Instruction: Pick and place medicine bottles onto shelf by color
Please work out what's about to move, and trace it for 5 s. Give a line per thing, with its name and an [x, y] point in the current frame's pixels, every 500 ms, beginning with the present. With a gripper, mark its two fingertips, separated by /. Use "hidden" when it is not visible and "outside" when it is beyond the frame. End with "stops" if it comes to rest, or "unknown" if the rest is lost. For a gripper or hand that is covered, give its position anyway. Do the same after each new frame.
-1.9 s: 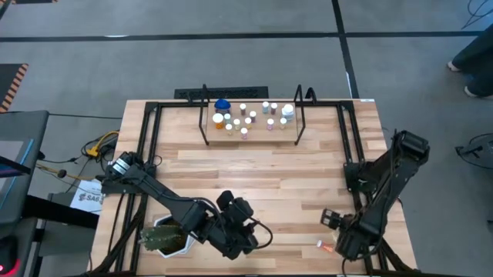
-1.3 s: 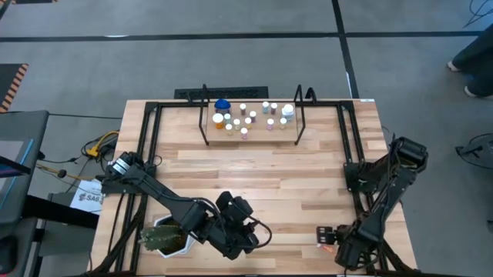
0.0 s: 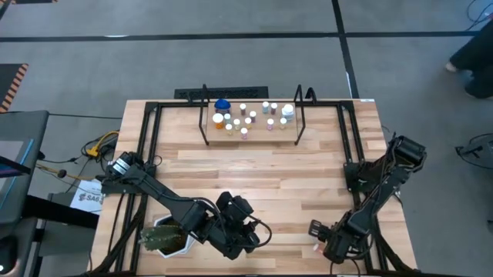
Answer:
yellow medicine bottle: hidden hidden hidden [311, 233] [311, 234] [312, 234] [307, 228] [298, 216] [289, 204] [287, 188] [289, 169]
robot's left gripper: [253, 212]/[259, 220] [253, 213]/[259, 221] [253, 211]/[259, 220] [253, 211]/[259, 220] [253, 211]/[259, 220] [254, 211]/[259, 219] [254, 209]/[259, 218] [254, 209]/[259, 218] [261, 199]/[266, 208] [276, 190]/[281, 203] [251, 163]/[259, 175]
robot's right gripper: [334, 245]/[323, 240] [328, 244]/[319, 238] [313, 234]/[309, 228] [317, 234]/[311, 227] [317, 233]/[309, 222] [318, 233]/[311, 222] [313, 232]/[308, 222] [309, 230]/[307, 225] [291, 209]/[290, 203] [288, 201]/[287, 194] [287, 166]/[288, 160]

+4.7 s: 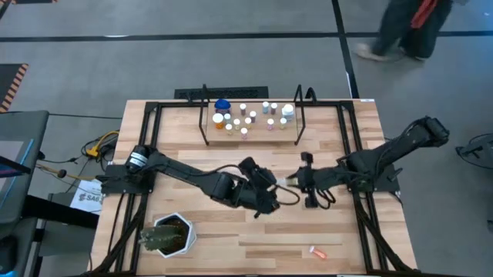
yellow medicine bottle: [288, 182] [289, 161] [283, 161] [281, 146] [280, 143] [282, 143] [282, 143] [279, 144] [276, 145] [276, 147] [273, 157]
robot's left gripper: [270, 172]/[278, 185] [250, 177]/[257, 188] [249, 168]/[259, 177] [278, 145]/[282, 156] [275, 145]/[281, 157] [279, 141]/[284, 153] [283, 143]/[285, 152] [283, 146]/[285, 154] [283, 147]/[284, 151] [282, 148]/[283, 152] [275, 162]/[276, 165]
robot's right gripper: [287, 187]/[287, 180] [286, 164]/[288, 159] [279, 166]/[280, 160] [277, 149]/[278, 143] [279, 145]/[280, 139] [281, 148]/[281, 142] [281, 148]/[281, 142] [276, 150]/[275, 145] [274, 152]/[274, 146] [276, 152]/[276, 145] [287, 159]/[288, 147]

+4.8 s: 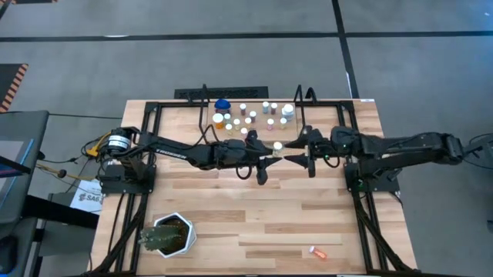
yellow medicine bottle: [277, 148] [272, 164] [271, 169] [270, 169] hidden hidden hidden hidden hidden hidden hidden
robot's left gripper: [280, 152]/[281, 156] [274, 172]/[274, 176] [271, 176]/[271, 180] [271, 175]/[271, 178] [270, 168]/[272, 175] [258, 165]/[262, 175] [245, 170]/[250, 180] [242, 171]/[247, 180] [229, 175]/[236, 184] [224, 176]/[232, 184] [225, 176]/[232, 184]
robot's right gripper: [283, 157]/[284, 145] [282, 170]/[282, 158] [271, 174]/[270, 162] [271, 171]/[270, 166] [276, 162]/[276, 157] [282, 141]/[284, 136] [282, 138]/[285, 133] [274, 141]/[276, 135] [263, 139]/[265, 133] [263, 134]/[264, 128] [261, 130]/[262, 124]

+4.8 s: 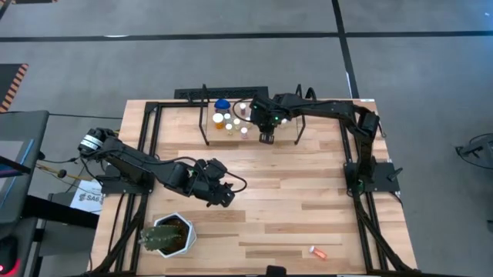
robot's left gripper: [224, 176]/[232, 184] [225, 176]/[232, 184] [224, 176]/[232, 184] [224, 176]/[232, 184] [224, 175]/[231, 183] [224, 175]/[231, 183] [223, 176]/[231, 183] [219, 176]/[227, 183] [218, 172]/[227, 180] [217, 168]/[226, 175] [213, 167]/[223, 174]
robot's right gripper: [262, 130]/[263, 125] [260, 129]/[262, 123] [259, 129]/[260, 123] [259, 130]/[259, 124] [260, 131]/[260, 124] [260, 132]/[260, 123] [268, 141]/[270, 132] [278, 147]/[279, 139] [274, 141]/[278, 135] [270, 141]/[275, 132] [268, 142]/[272, 131]

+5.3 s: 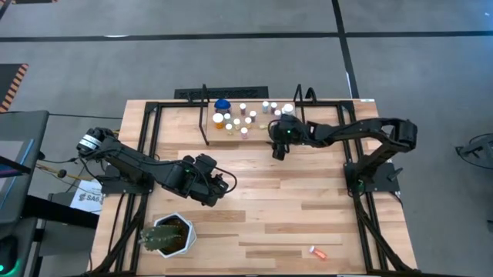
yellow medicine bottle: [267, 128] [267, 128] hidden hidden hidden hidden hidden hidden hidden hidden [288, 175]
robot's left gripper: [212, 167]/[222, 174] [212, 166]/[221, 173] [211, 166]/[220, 173] [208, 167]/[217, 173] [208, 167]/[217, 174] [208, 169]/[217, 175] [208, 168]/[217, 175] [218, 168]/[227, 176] [245, 162]/[252, 171] [268, 164]/[274, 174] [275, 167]/[279, 178]
robot's right gripper: [266, 142]/[269, 131] [264, 133]/[267, 121] [264, 132]/[266, 120] [261, 133]/[261, 122] [265, 132]/[265, 121] [265, 135]/[265, 124] [266, 134]/[266, 129] [268, 137]/[268, 132] [277, 150]/[276, 144] [291, 160]/[290, 153] [285, 176]/[284, 169]

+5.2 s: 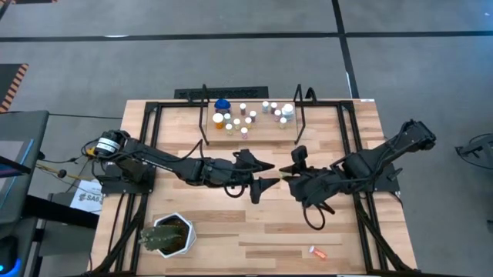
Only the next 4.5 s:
yellow medicine bottle: [288, 175] [283, 168] [282, 167] [285, 165] [287, 173] [287, 172] [287, 178] [287, 180] [287, 175] [283, 150]
robot's left gripper: [275, 166]/[280, 179] [275, 162]/[279, 169] [276, 165]/[278, 168] [277, 162]/[279, 166] [282, 175]/[282, 179] [281, 169]/[280, 174] [282, 176]/[281, 180] [282, 177]/[281, 181] [282, 178]/[281, 183] [260, 171]/[263, 182]
robot's right gripper: [282, 176]/[281, 169] [278, 171]/[277, 164] [278, 170]/[277, 163] [294, 171]/[292, 155] [317, 163]/[317, 146] [301, 172]/[301, 154] [289, 183]/[288, 165] [289, 188]/[287, 175] [287, 182]/[286, 174] [284, 158]/[284, 150]

